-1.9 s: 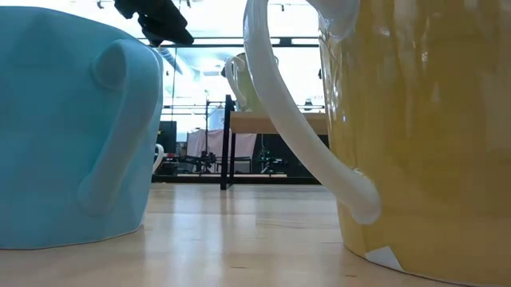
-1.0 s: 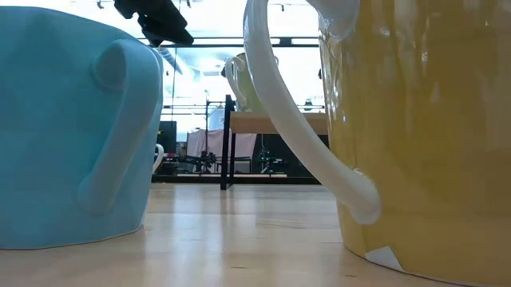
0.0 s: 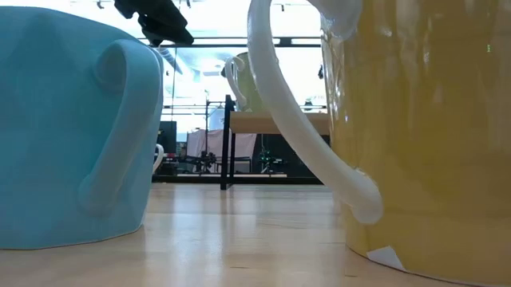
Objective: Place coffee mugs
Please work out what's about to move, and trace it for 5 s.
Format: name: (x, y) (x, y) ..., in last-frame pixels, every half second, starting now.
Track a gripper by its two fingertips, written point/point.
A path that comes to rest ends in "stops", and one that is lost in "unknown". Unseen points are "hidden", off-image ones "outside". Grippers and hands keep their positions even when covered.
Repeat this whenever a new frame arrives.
yellow mug with white handle: (442, 124) (466, 83) (420, 53) (363, 5) (343, 10) (323, 33) (309, 67) (307, 93) (304, 93) (302, 94) (300, 94)
right gripper: outside outside outside outside (371, 0)/(377, 0) (345, 19)/(351, 20) (327, 52)/(332, 53) (323, 81)/(328, 81) (320, 81)/(326, 82) (318, 82)/(324, 82) (313, 82)/(322, 82)

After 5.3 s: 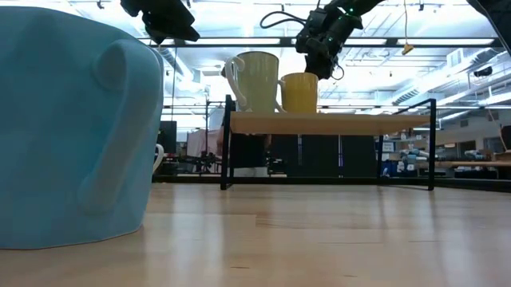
right gripper: (307, 81)/(321, 80) (295, 73)/(306, 71) (304, 79)/(313, 78) (314, 86)/(320, 86) (319, 92)/(323, 92) (311, 90)/(315, 91) (334, 87)/(338, 88) (352, 26)/(356, 27) outside outside outside

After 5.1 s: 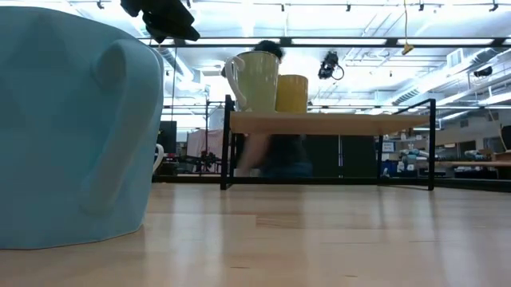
red mug with white handle: hidden hidden hidden hidden hidden hidden (396, 135) (350, 141) (345, 114) (342, 64) (332, 55)
right gripper: outside outside outside outside outside outside (421, 102)/(429, 105) (384, 113)/(392, 116) (376, 91)/(384, 94) (368, 49)/(374, 52) (352, 43)/(358, 46)

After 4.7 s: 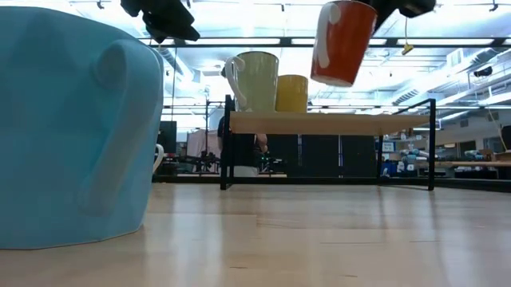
red mug with white handle: (342, 44) (326, 62) (316, 74) (311, 81) (307, 84) (306, 85) (305, 85) (303, 86) (303, 86) (294, 84) (299, 85)
right gripper: (364, 31)/(370, 34) (344, 50)/(351, 53) (333, 63)/(339, 65) (327, 70)/(333, 72) (323, 73)/(329, 74) (322, 74)/(328, 76) (321, 75)/(327, 77) (317, 70)/(327, 77) (314, 69)/(326, 78) (305, 61)/(315, 69) (310, 68)/(323, 77)

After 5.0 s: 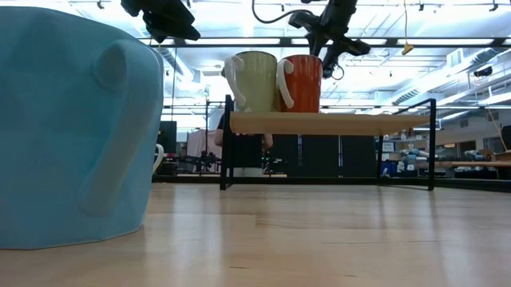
white mug with yellow dots: (132, 157) (132, 157) (132, 157) (132, 157) (132, 157) (132, 157) hidden hidden (130, 154) (137, 136) (163, 79)
left gripper: (160, 43)/(199, 39) (160, 43)/(199, 39) (157, 37)/(198, 38) (146, 49)/(180, 57) (108, 84)/(140, 89) (99, 114)/(130, 118) (104, 126)/(125, 129) (112, 133)/(122, 135) (119, 135)/(123, 136) (129, 112)/(134, 113) (151, 56)/(156, 56)
right gripper: (310, 68)/(323, 77) (311, 67)/(323, 77) (328, 27)/(337, 36) (344, 3)/(352, 13) (347, 9)/(354, 19) (345, 7)/(350, 21) (345, 6)/(349, 21) (344, 6)/(349, 21) (350, 10)/(354, 17) (365, 5)/(372, 6) (373, 0)/(383, 0)

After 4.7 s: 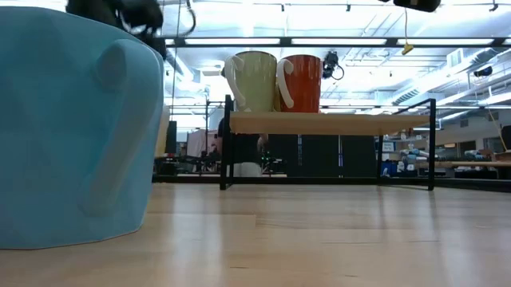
white mug with yellow dots: (142, 124) (177, 50) (219, 67) (240, 142) (246, 147) (252, 147) (261, 154) stops
left gripper: (135, 98)/(140, 99) (162, 28)/(167, 28) (213, 35)/(216, 33) (244, 112)/(248, 108) (252, 121)/(255, 117) (257, 116)/(260, 112) (262, 107)/(272, 97) (214, 49)/(242, 38) (155, 27)/(188, 15) (117, 37)/(153, 29) (112, 38)/(150, 31)
right gripper: (372, 0)/(382, 0) (373, 0)/(384, 0) (374, 0)/(385, 0) (374, 0)/(385, 0) (374, 0)/(385, 0) (374, 0)/(385, 0) (374, 0)/(385, 0) outside outside (298, 12)/(310, 40) (284, 71)/(300, 89)

